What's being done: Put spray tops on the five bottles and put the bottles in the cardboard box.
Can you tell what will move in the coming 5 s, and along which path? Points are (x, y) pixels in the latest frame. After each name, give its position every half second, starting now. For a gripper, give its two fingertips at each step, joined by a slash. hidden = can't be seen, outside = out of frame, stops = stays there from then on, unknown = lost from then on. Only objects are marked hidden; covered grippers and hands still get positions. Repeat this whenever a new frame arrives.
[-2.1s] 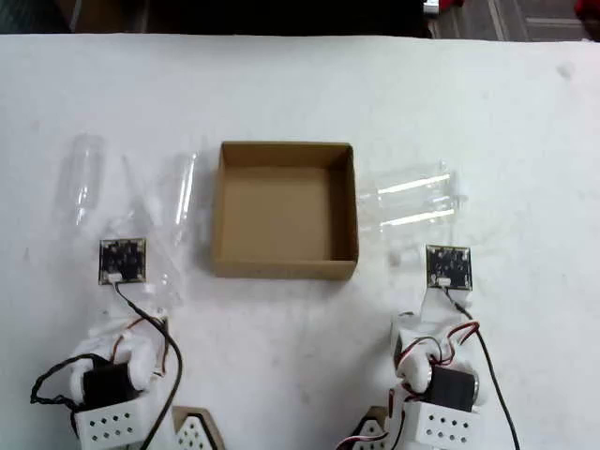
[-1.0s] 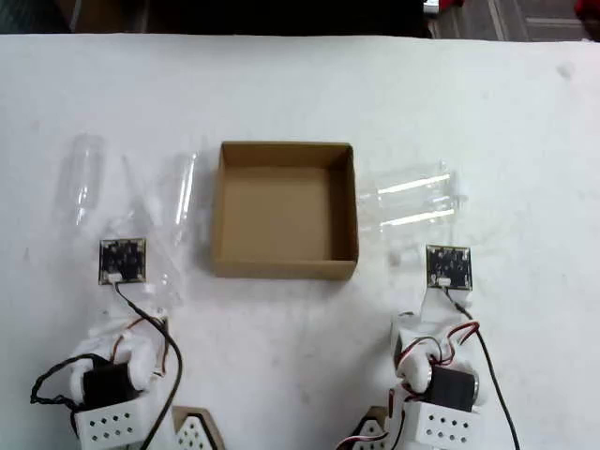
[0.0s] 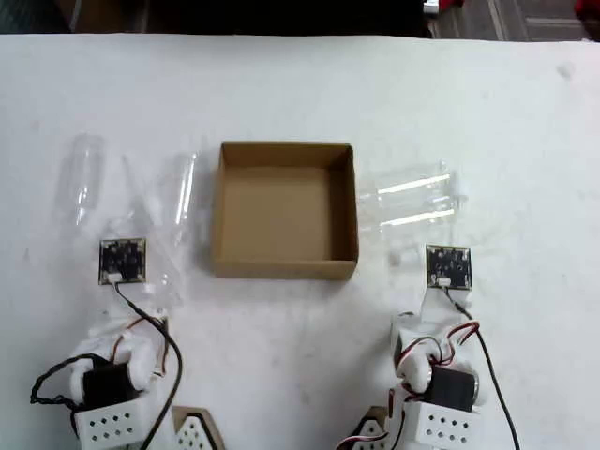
right gripper: (429, 281)/(442, 283) (429, 281)/(442, 283) (429, 281)/(442, 283) (429, 281)/(442, 283) (429, 281)/(442, 283) (429, 281)/(442, 283) (429, 281)/(442, 283) (429, 281)/(442, 283) (429, 281)/(442, 283) (428, 276)/(443, 278) (426, 264)/(445, 265)

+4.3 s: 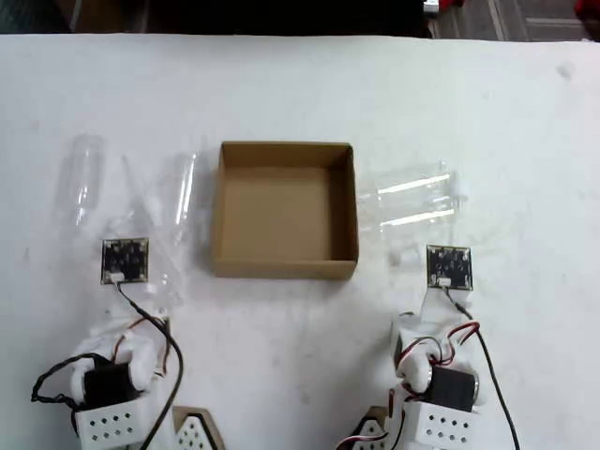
clear plastic bottle: (147, 261) (147, 261) (147, 261) (147, 261) (148, 260) (151, 258) (157, 251) stops
left gripper: (131, 285)/(145, 285) (128, 282)/(143, 282) (125, 279)/(140, 279) (124, 278)/(139, 278) (121, 278)/(139, 278) (110, 282)/(140, 280) (103, 282)/(140, 279) (89, 279)/(130, 274) (70, 274)/(118, 273) (49, 259)/(101, 263) (44, 241)/(88, 244)
right gripper: (429, 281)/(442, 283) (427, 269)/(444, 270) (424, 257)/(447, 257) (401, 241)/(428, 237) (351, 228)/(380, 215) (324, 241)/(349, 227) (336, 241)/(363, 228) (336, 238)/(365, 226) (336, 235)/(365, 221) (336, 231)/(363, 217) (336, 235)/(362, 222)

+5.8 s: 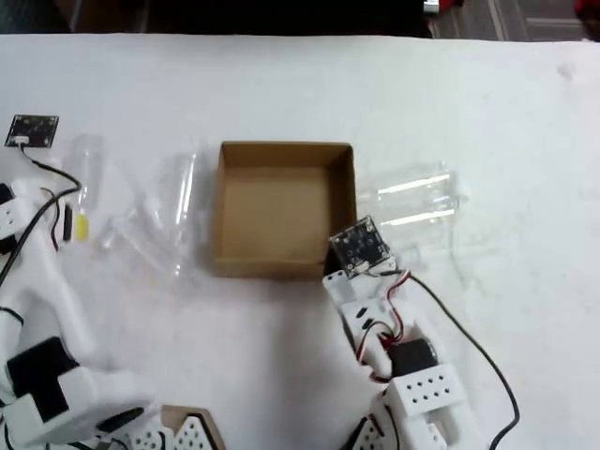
clear plastic bottle: (83, 182) (83, 182) (84, 182) (86, 182) (88, 182) (84, 186) (97, 178) (191, 195) (249, 227) (279, 255) (292, 260)
left gripper: (50, 224)/(86, 226) (58, 223)/(93, 223) (65, 220)/(99, 219) (71, 214)/(104, 213) (76, 210)/(108, 208) (75, 211)/(102, 210) (77, 204)/(107, 210) (157, 207)/(178, 226) (217, 230)/(232, 253) (252, 253)/(262, 277) (263, 258)/(273, 281)
right gripper: (332, 246)/(352, 236) (325, 251)/(341, 243) (322, 255)/(335, 247) (322, 255)/(335, 247) (322, 255)/(335, 247) (322, 255)/(335, 247) (322, 255)/(335, 247) (321, 236)/(346, 223) (328, 228)/(343, 220) (335, 224)/(342, 221) (337, 221)/(344, 218)

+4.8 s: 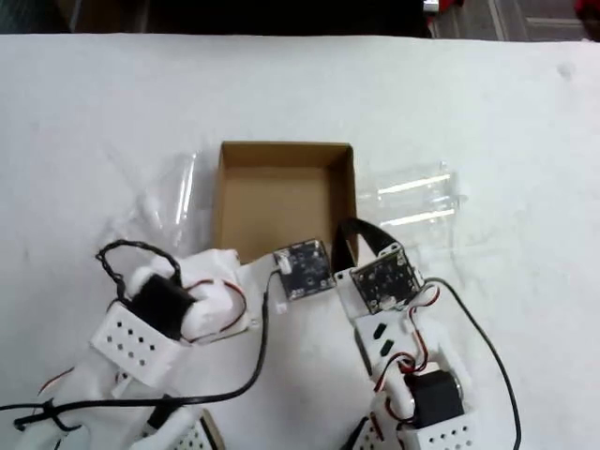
clear plastic bottle: (285, 266) (304, 251) (293, 233) (302, 206) (286, 202) (271, 198) (282, 191) (289, 188) (292, 200) stops
left gripper: (258, 262)/(266, 286) (271, 251)/(282, 275) (264, 237)/(279, 260) (267, 214)/(285, 237) (264, 201)/(283, 223) (261, 188)/(281, 208) (271, 180)/(291, 200) (276, 173)/(298, 193) (275, 171)/(299, 193) (245, 192)/(274, 224) (229, 215)/(258, 248)
right gripper: (339, 222)/(346, 218) (334, 220)/(340, 217) (323, 230)/(331, 225) (322, 232)/(330, 226) (354, 216)/(361, 212) (385, 200)/(393, 199) stops

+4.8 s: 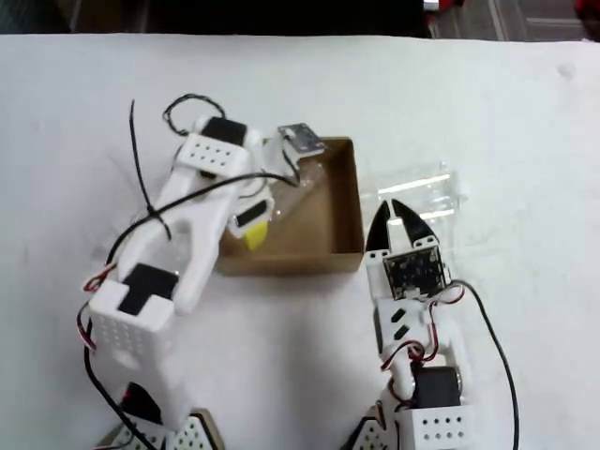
clear plastic bottle: (288, 200) (290, 200) (291, 199) (296, 194) (312, 194) (329, 199) (337, 205) (314, 210) (285, 210) (286, 206) (285, 204)
open cardboard box: (289, 206) (289, 206) (289, 206) (289, 206) (290, 206) (308, 207) (320, 207) stops
clear plastic bottle: (409, 188) (409, 188) (409, 188) (409, 188) (409, 188) (423, 190) (431, 191) stops
clear plastic bottle: (411, 224) (411, 224) (411, 224) (411, 224) (411, 224) (424, 233) (432, 238) stops
left gripper: (224, 214)/(254, 247) (236, 217)/(265, 248) (245, 217)/(270, 243) (253, 206)/(273, 228) (272, 203)/(286, 227) (290, 201)/(302, 228) (305, 200)/(315, 229) (290, 194)/(302, 221) (234, 179)/(254, 196) (178, 174)/(206, 180) (145, 205)/(173, 209)
right gripper: (385, 200)/(393, 199) (385, 200)/(393, 199) (385, 200)/(393, 199) (385, 199)/(393, 198) (382, 197)/(389, 195) (367, 200)/(374, 198) (356, 203)/(363, 201) (352, 205)/(360, 202) (354, 205)/(361, 202) (353, 206)/(361, 203) (340, 217)/(347, 215)

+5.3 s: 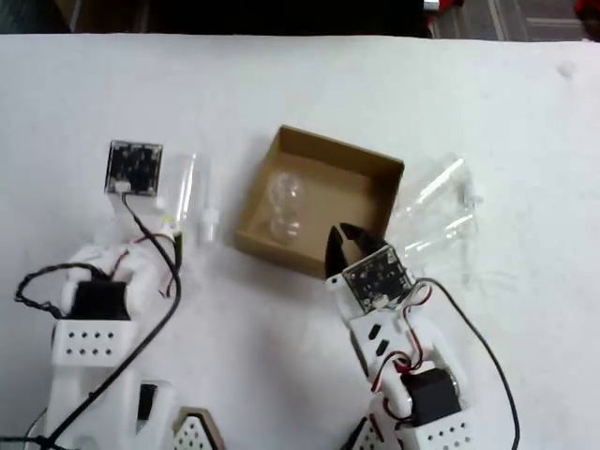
clear plastic bottle: (285, 204) (286, 204) (286, 204) (275, 207) (265, 210) (261, 218) (259, 229) (261, 233) stops
open cardboard box: (320, 207) (320, 207) (320, 207) (308, 207) (297, 207) (293, 213) (291, 219) stops
left gripper: (141, 217)/(168, 218) (145, 215)/(174, 218) (145, 215)/(174, 218) (145, 215)/(174, 218) (145, 215)/(174, 218) (145, 215)/(174, 218) (145, 215)/(174, 218) (145, 215)/(174, 218) (129, 215)/(158, 216) (120, 222)/(146, 225) (158, 236)/(176, 254)
right gripper: (333, 226)/(340, 223) (357, 172)/(366, 167) (390, 190)/(403, 188) (378, 195)/(389, 190) (365, 201)/(375, 192) (359, 204)/(368, 194) (355, 206)/(362, 196) (356, 206)/(364, 194) (379, 206)/(390, 196) (413, 221)/(426, 215) (431, 231)/(445, 230)

